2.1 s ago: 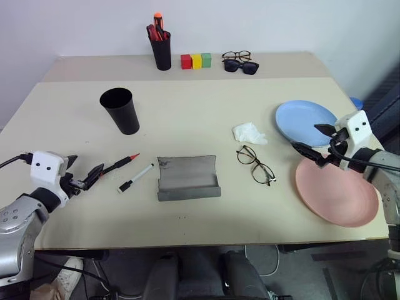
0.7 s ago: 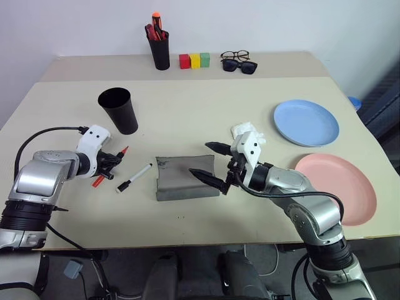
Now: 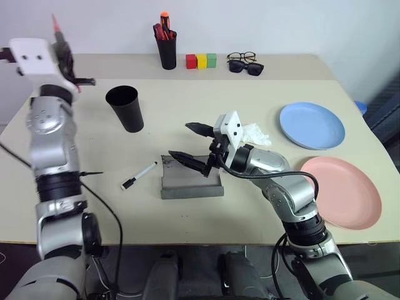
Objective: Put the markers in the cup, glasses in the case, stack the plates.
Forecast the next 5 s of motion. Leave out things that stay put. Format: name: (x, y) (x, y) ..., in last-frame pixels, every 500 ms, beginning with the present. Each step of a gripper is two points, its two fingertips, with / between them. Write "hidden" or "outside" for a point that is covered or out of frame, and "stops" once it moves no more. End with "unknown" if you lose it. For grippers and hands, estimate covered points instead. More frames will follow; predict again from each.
red and black marker: (66, 54) (104, 76) (123, 106) (120, 106) (120, 106) (121, 106) (124, 106) stops
white marker with black cap: (136, 178) (136, 178) (136, 178) (135, 178) (131, 174) (123, 135) (114, 68) (109, 81) (123, 112) stops
left gripper: (60, 41)/(66, 43) (99, 66)/(105, 67) (84, 74)/(110, 76) (91, 136)/(118, 149) (128, 157)/(140, 172) (124, 129)/(129, 130) (111, 60)/(117, 60) (99, 66)/(109, 65) (111, 91)/(131, 97) (167, 149)/(178, 171) (176, 179)/(181, 188)
right gripper: (168, 151)/(185, 124) (159, 137)/(179, 113) (162, 139)/(181, 114) (177, 139)/(195, 114) (172, 142)/(189, 117) (168, 140)/(186, 114) (154, 137)/(172, 109) (147, 139)/(166, 109) (157, 141)/(175, 112) (202, 152)/(217, 127) (221, 153)/(237, 129)

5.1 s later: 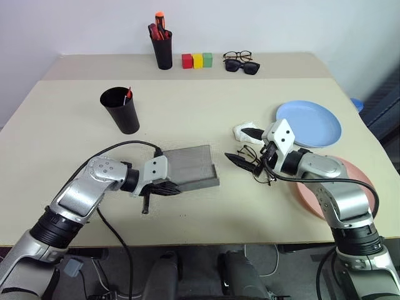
gray glasses case: (186, 169) (186, 164) stops
round thin-framed glasses: (256, 165) (256, 165) (256, 165) (262, 158) (266, 155) (267, 154) (267, 153) (264, 150) (183, 149) (174, 155) (185, 162)
left gripper: (177, 185)/(182, 191) (175, 172)/(179, 184) (174, 160)/(177, 179) (165, 165)/(172, 183) (164, 165)/(172, 183) (165, 166)/(173, 183) (169, 167)/(177, 185) (163, 164)/(171, 182) (118, 162)/(131, 175) (112, 157)/(127, 170) (125, 146)/(137, 156)
right gripper: (224, 153)/(241, 129) (237, 159)/(254, 138) (253, 167)/(271, 148) (257, 161)/(267, 152) (262, 158)/(267, 153) (264, 157)/(268, 152) (264, 155)/(270, 149) (263, 149)/(267, 146) (184, 146)/(187, 142) (176, 154)/(179, 150) (190, 163)/(194, 152)

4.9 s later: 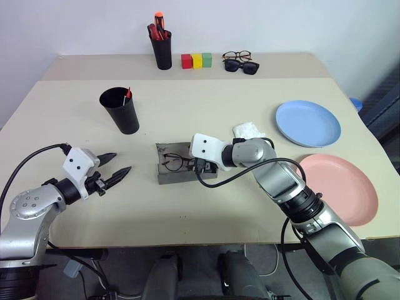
gray glasses case: (186, 163) (186, 163) (186, 165) (188, 172) stops
blue plate: (308, 123) (308, 123) (308, 123) (308, 123) (308, 123) (317, 118) (333, 126) (338, 166) (341, 189) stops
crumpled white tissue: (249, 133) (249, 133) (249, 133) (249, 133) (249, 133) (249, 133) (249, 133) (249, 133) (250, 132) (272, 129) (314, 160)
left gripper: (117, 154)/(132, 166) (155, 127)/(158, 129) (174, 143)/(176, 145) (172, 161)/(175, 164) (172, 155)/(174, 158) (174, 154)/(176, 156) (173, 153)/(175, 155) (169, 153)/(171, 156) (163, 155)/(165, 157) (169, 153)/(171, 156) (183, 149)/(185, 152)
right gripper: (187, 164)/(191, 158) (199, 162)/(205, 134) (206, 166)/(214, 136) (225, 157)/(237, 131) (272, 141)/(284, 129) (292, 135)/(296, 130) (294, 135)/(303, 127) (260, 141)/(277, 127) (242, 140)/(257, 127) (269, 136)/(275, 131) (304, 164)/(320, 152)

